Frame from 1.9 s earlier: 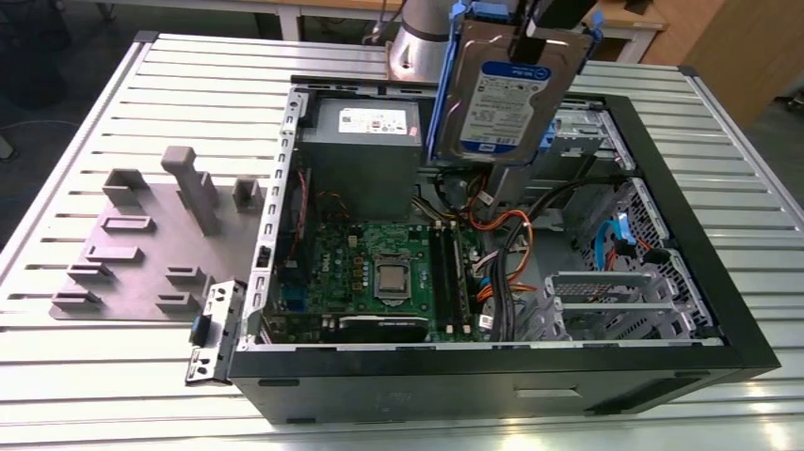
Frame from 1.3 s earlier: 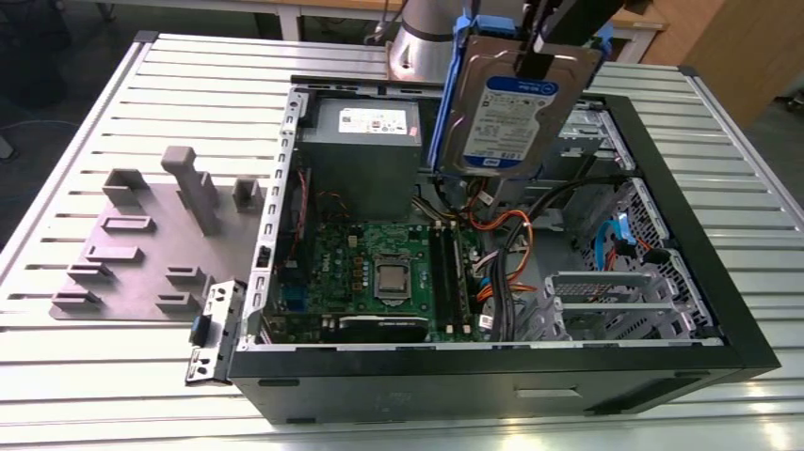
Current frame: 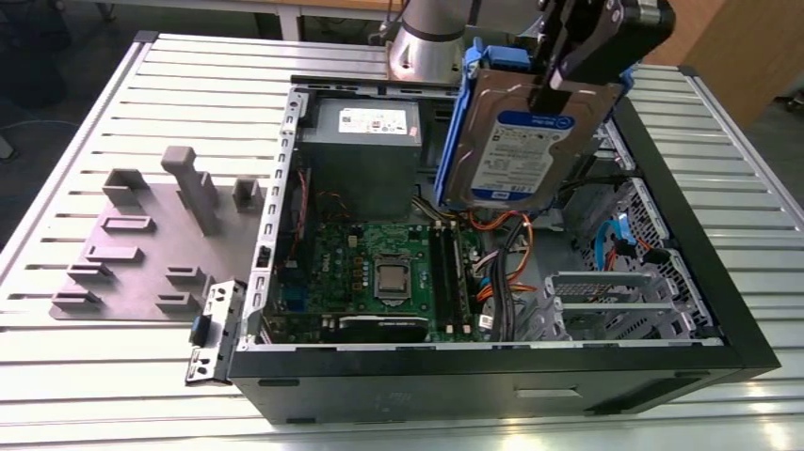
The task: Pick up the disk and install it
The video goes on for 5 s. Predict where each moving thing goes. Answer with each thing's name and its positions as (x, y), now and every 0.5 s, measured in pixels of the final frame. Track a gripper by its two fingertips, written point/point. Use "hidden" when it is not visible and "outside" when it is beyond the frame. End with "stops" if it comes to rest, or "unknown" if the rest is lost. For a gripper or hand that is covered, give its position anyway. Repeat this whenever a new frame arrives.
hard disk in blue caddy: (531, 133) (536, 146) (540, 161) (545, 175) (548, 180) (550, 185) (553, 189) (569, 190) (585, 190) (606, 192) (627, 193)
gripper: (536, 86)/(542, 108) (541, 99)/(548, 122) (547, 112)/(554, 137) (553, 127)/(561, 154) (559, 141)/(567, 169) (560, 144)/(568, 172) (561, 144)/(569, 172) (575, 144)/(584, 172) (597, 145)/(607, 173) (621, 145)/(632, 173) (642, 146)/(655, 174)

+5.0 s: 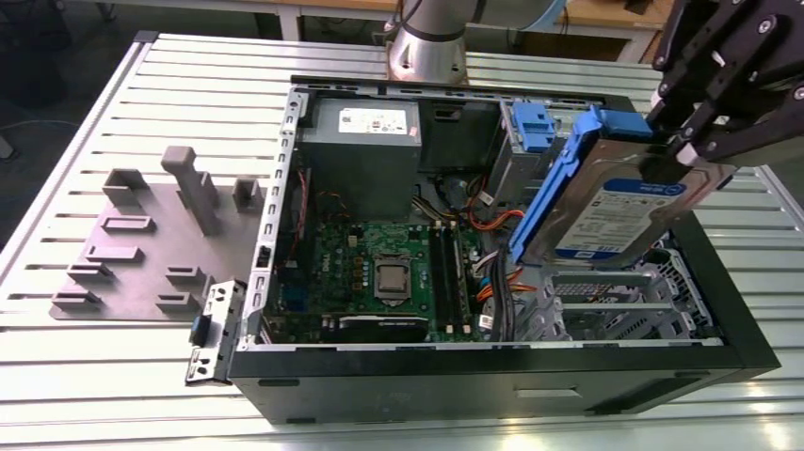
hard disk in blue caddy: (627, 193) (634, 202) (643, 209) (657, 214) (670, 217) (678, 219) (680, 223) (681, 226) (680, 228) stops
gripper: (642, 146)/(655, 174) (650, 152)/(663, 180) (660, 164)/(674, 194) (675, 169)/(690, 198) (698, 171)/(714, 201) (704, 174)/(721, 204) (707, 178)/(724, 208) (703, 183)/(721, 212) (702, 186)/(720, 216) stops

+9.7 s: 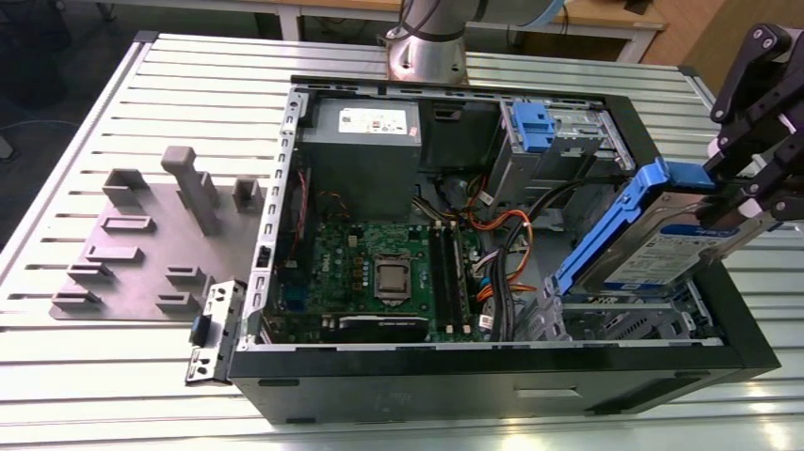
hard disk in blue caddy: (672, 232) (671, 233) (670, 234) (668, 236) (665, 239) (660, 244) (653, 249) (648, 254) (642, 259) (636, 264) (631, 268)
gripper: (698, 189)/(713, 218) (697, 191)/(712, 220) (694, 194)/(709, 223) (694, 195)/(708, 223) (690, 198)/(705, 227) (684, 205)/(698, 233) (677, 212)/(690, 241) (670, 220)/(683, 248) (664, 227)/(676, 254) (657, 234)/(669, 261) (652, 240)/(663, 267)

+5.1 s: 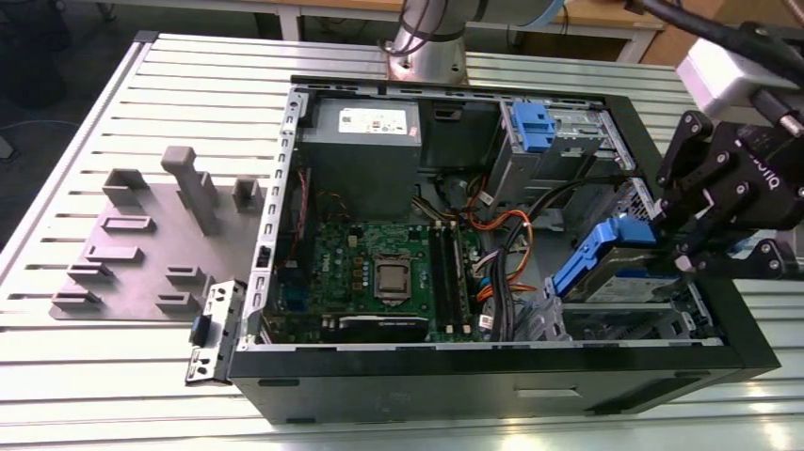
hard disk in blue caddy: (629, 269) (623, 276) (616, 282) (611, 286) (606, 290) (600, 295) (595, 299) (590, 304) (586, 308) stops
gripper: (650, 241)/(661, 268) (645, 248)/(655, 274) (639, 254)/(649, 280) (634, 260)/(644, 286) (629, 265)/(638, 291) (624, 271)/(633, 296) (620, 276)/(628, 301) stops

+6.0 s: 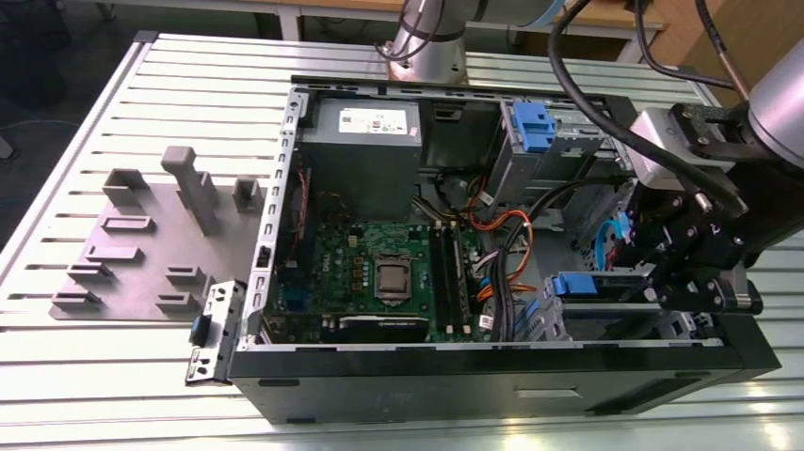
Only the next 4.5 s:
gripper: (627, 266)/(638, 298) (627, 265)/(639, 298) (629, 263)/(641, 296) (629, 263)/(641, 296) (629, 263)/(641, 296) (632, 260)/(644, 293) (637, 255)/(650, 288) (636, 252)/(649, 285) (635, 247)/(647, 279) (633, 239)/(645, 271)

